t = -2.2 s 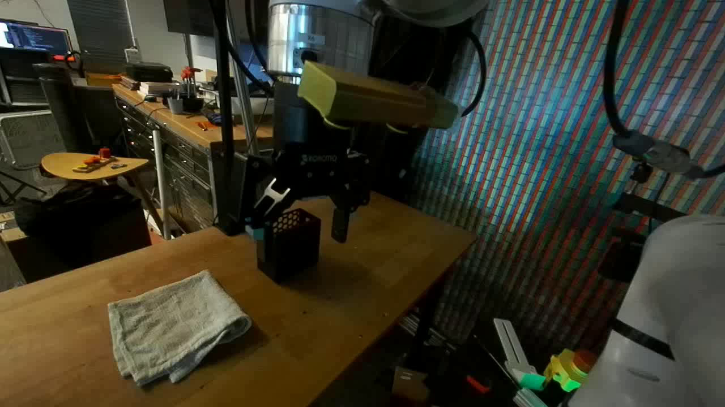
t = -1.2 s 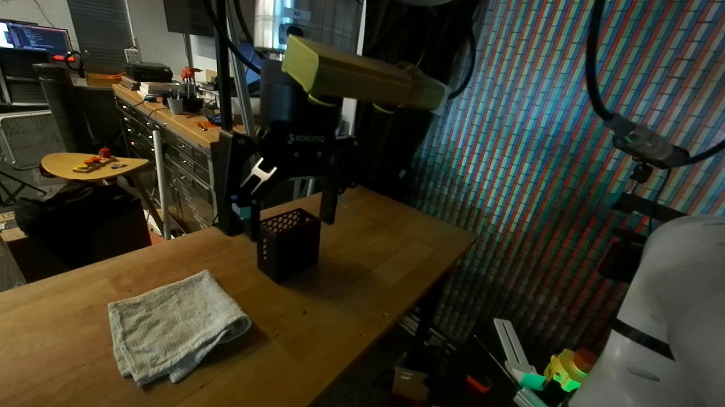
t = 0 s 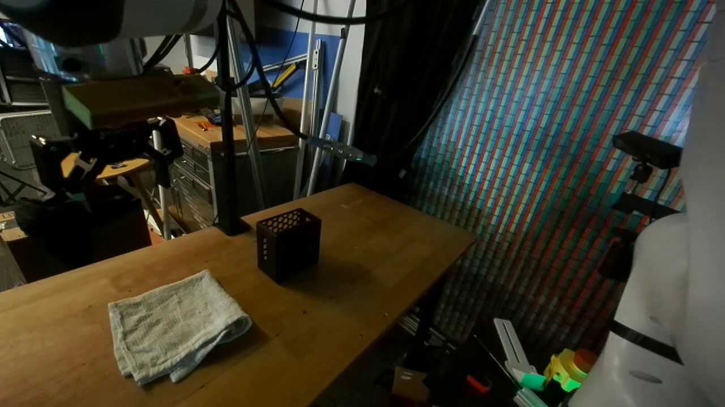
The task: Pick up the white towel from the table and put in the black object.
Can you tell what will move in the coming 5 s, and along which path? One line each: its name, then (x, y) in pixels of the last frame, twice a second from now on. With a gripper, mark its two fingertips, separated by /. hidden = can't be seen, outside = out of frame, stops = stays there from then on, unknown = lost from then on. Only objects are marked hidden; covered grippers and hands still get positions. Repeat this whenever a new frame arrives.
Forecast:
white towel: (174, 326) (174, 326) (174, 326) (174, 326) (172, 332) (170, 338) (168, 341) (166, 332) (178, 292) (221, 250) (262, 217)
gripper: (163, 183)/(99, 207) (170, 214)/(125, 242) (184, 246)/(150, 275) (194, 289)/(166, 319) (194, 314)/(168, 345) (185, 330)/(162, 359) (174, 341)/(165, 351) (167, 333)/(167, 333) (176, 294)/(176, 294) (225, 239)/(225, 239) (266, 209)/(266, 209)

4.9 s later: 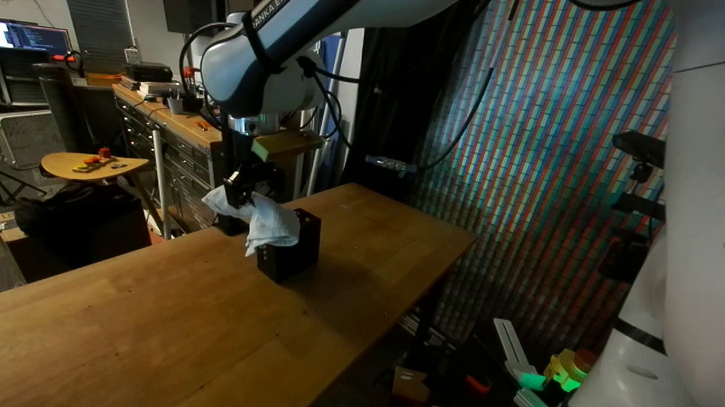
white towel: (256, 218) (277, 214) (283, 220) (284, 224) (284, 227) (281, 227) stops
black perforated box: (289, 245) (289, 245) (288, 245) (284, 245) (280, 245) (277, 246) stops
gripper: (258, 213)/(258, 213) (279, 207)/(279, 207) (288, 215)/(288, 215) (293, 220)/(293, 220) (281, 236)/(281, 236) (276, 240)/(276, 240) (281, 227)/(265, 232) (277, 207)/(241, 215) (266, 205)/(244, 210) (272, 200)/(272, 201) (275, 204)/(275, 204)

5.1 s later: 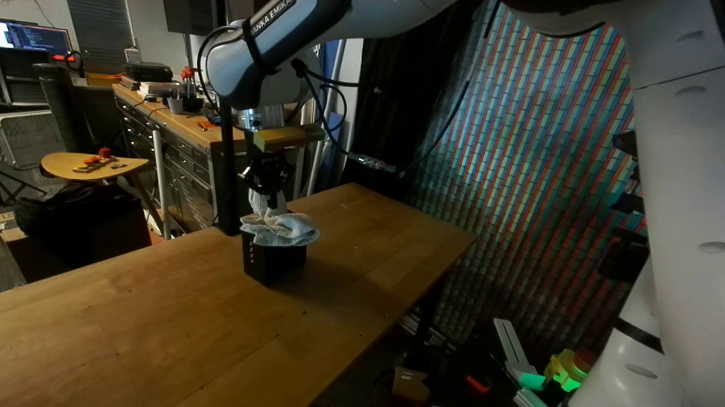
white towel: (278, 224) (273, 230) (255, 241) (241, 255) stops
black perforated box: (274, 248) (272, 248) (257, 252) (241, 262) stops
gripper: (275, 207)/(274, 207) (270, 229)/(270, 229) (246, 267)/(246, 267) (231, 276)/(231, 276) (232, 262)/(232, 262) (232, 232)/(232, 232) (239, 226)/(239, 226) (246, 229)/(245, 229) (259, 220)/(258, 220) (257, 222)/(256, 222) (248, 233)/(248, 233)

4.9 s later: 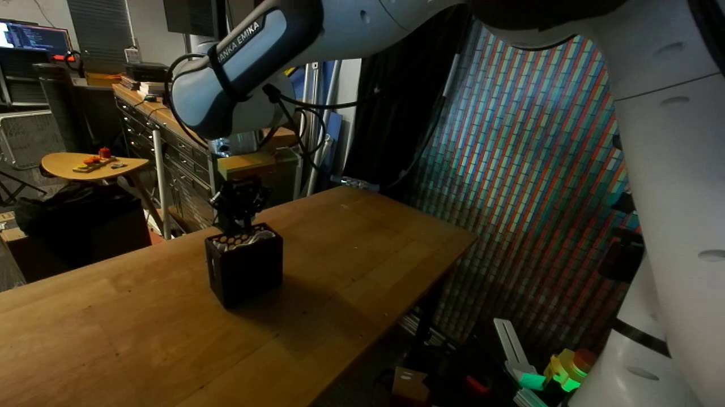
white towel: (245, 256) (245, 258) (238, 267) (231, 275) stops
black perforated box: (245, 265) (245, 265) (238, 269) (231, 274) stops
gripper: (249, 231)/(249, 231) (241, 252)/(241, 252) (238, 271)/(238, 271) (229, 279)/(228, 279) (224, 283)/(223, 283) (226, 271)/(226, 271) (218, 250)/(218, 250) (211, 251)/(211, 251) (207, 253)/(207, 253) (204, 260)/(204, 261) (205, 266)/(205, 266)

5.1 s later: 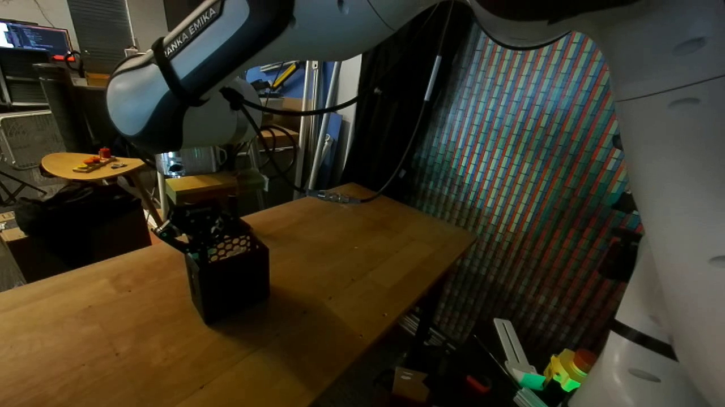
gripper: (205, 266)/(204, 266) (205, 266)/(204, 267) (208, 267)/(207, 267) (219, 276)/(219, 276) (221, 279)/(221, 279) (221, 284)/(221, 285) (220, 286)/(220, 287) (216, 279)/(215, 279) (216, 259)/(216, 259) (220, 257)/(220, 257) (218, 273)/(218, 273)

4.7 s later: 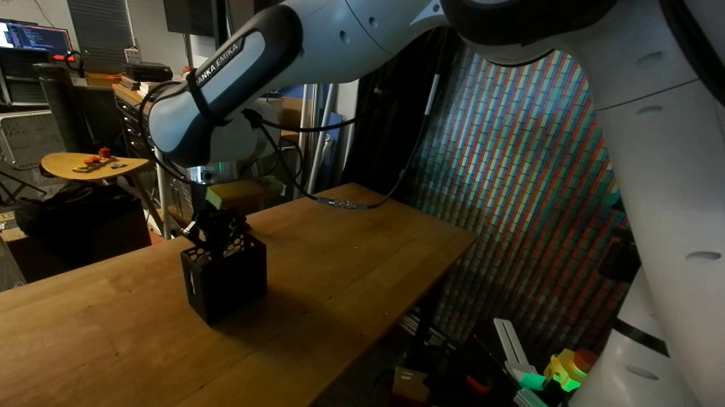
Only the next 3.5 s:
white towel: (224, 283) (220, 284) (214, 286) (210, 289) (213, 292) stops
black perforated box: (224, 277) (220, 278) (214, 280) (210, 284) (213, 286) stops
gripper: (219, 262)/(219, 262) (217, 279)/(217, 279) (210, 285)/(210, 285) (204, 293)/(203, 293) (204, 295)/(204, 295) (214, 287)/(214, 287) (248, 238)/(248, 238) (276, 221)/(264, 224)

